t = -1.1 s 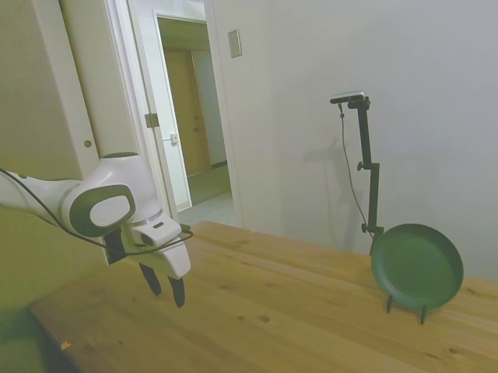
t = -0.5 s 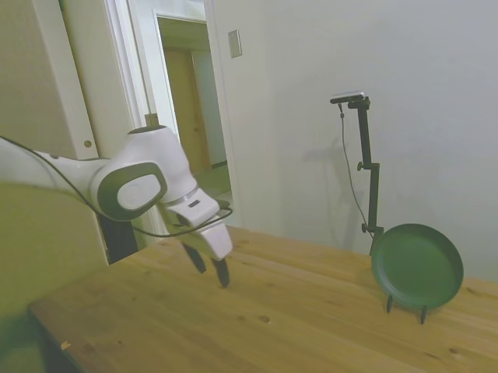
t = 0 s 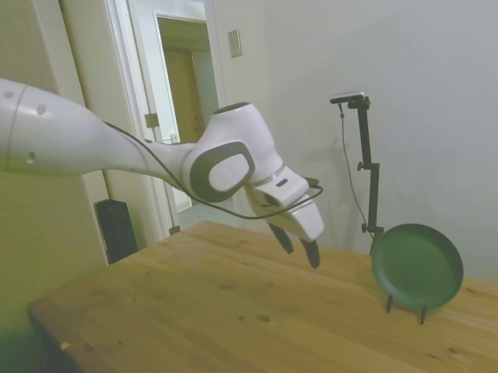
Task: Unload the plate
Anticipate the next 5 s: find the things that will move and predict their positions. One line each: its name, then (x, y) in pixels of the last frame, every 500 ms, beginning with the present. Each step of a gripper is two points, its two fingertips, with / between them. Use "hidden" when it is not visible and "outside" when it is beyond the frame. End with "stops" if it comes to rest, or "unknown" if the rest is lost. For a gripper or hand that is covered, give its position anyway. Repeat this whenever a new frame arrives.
green plate: (417, 267) (417, 267) (417, 267) (417, 267) (417, 267) (417, 267) (417, 266) (418, 262) (416, 252) (385, 240) (325, 242)
gripper: (315, 265)/(292, 252) (357, 252)/(332, 239) (367, 235)/(346, 220) (393, 234)/(370, 220) (407, 247)/(383, 233) (402, 246)/(379, 232) (393, 243)/(376, 233) (387, 239)/(381, 235) (384, 231)/(383, 231) (362, 205)/(362, 205) (302, 210)/(302, 210)

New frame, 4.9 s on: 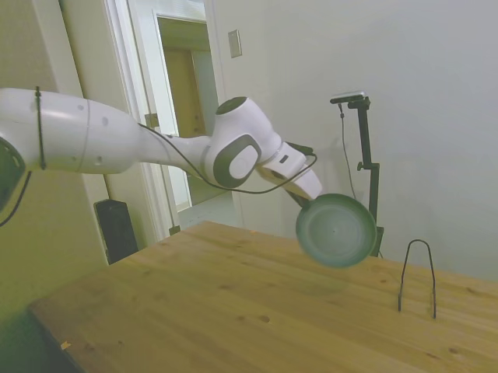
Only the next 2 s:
green plate: (336, 231) (291, 283) (290, 318) (289, 326) (290, 329)
gripper: (316, 205)/(316, 205) (261, 254)/(261, 254) (264, 289)/(264, 289) (263, 300)/(263, 300) (265, 301)/(265, 301)

